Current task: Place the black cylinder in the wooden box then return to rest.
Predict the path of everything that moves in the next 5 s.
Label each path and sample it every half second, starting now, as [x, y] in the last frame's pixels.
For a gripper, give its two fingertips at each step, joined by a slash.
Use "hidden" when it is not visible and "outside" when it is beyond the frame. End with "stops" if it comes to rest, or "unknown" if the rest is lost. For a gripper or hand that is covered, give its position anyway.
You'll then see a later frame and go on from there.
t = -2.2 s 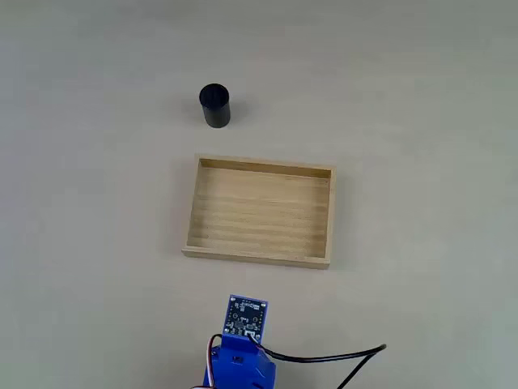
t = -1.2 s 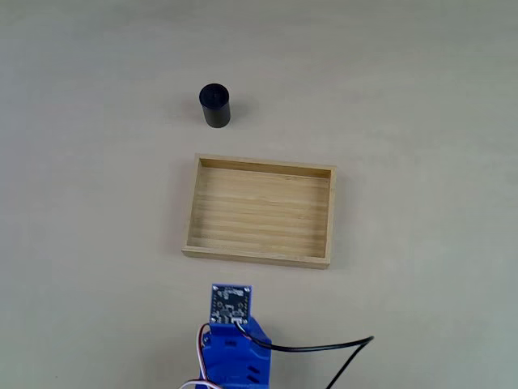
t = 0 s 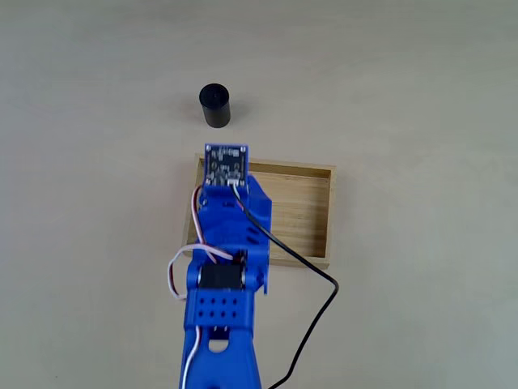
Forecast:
blue robot gripper: [220, 175]/[250, 175] [204, 148]/[243, 146] [188, 121]/[236, 118] [193, 114]/[242, 111] [197, 111]/[245, 108] [192, 107]/[239, 102] [191, 102]/[236, 98] [193, 99]/[236, 94] [195, 96]/[236, 91] [199, 96]/[236, 92] [203, 96]/[236, 93]

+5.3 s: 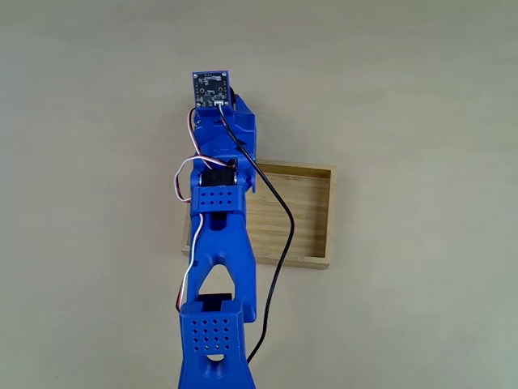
black cylinder: [220, 104] [216, 81] [215, 96] [227, 129] [240, 151] [252, 170] [257, 179] [257, 184] [255, 186] stops
blue robot gripper: [206, 96]/[236, 94] [200, 71]/[233, 69] [198, 87]/[232, 85] [210, 120]/[245, 121] [223, 141]/[258, 143] [235, 160]/[271, 163] [240, 169]/[276, 173] [240, 174]/[276, 178] [239, 176]/[274, 179] [236, 178]/[271, 180] [235, 179]/[270, 180]

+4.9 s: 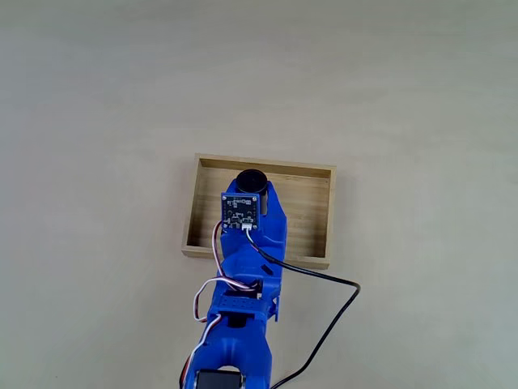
blue robot gripper: [235, 179]/[270, 181] [235, 177]/[270, 178] [235, 174]/[270, 174] [234, 177]/[270, 178] [230, 186]/[270, 187] [225, 178]/[269, 180] [222, 179]/[267, 182] [220, 213]/[262, 219] [242, 257]/[257, 259] [249, 280]/[259, 281] [253, 299]/[261, 299]

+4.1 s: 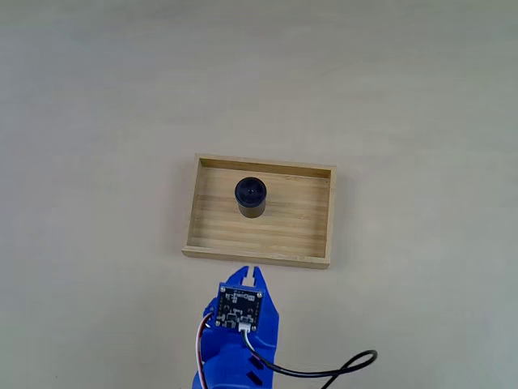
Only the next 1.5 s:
blue robot gripper: [247, 266]/[257, 267] [250, 284]/[259, 285] [253, 302]/[261, 303] [246, 318]/[254, 319]

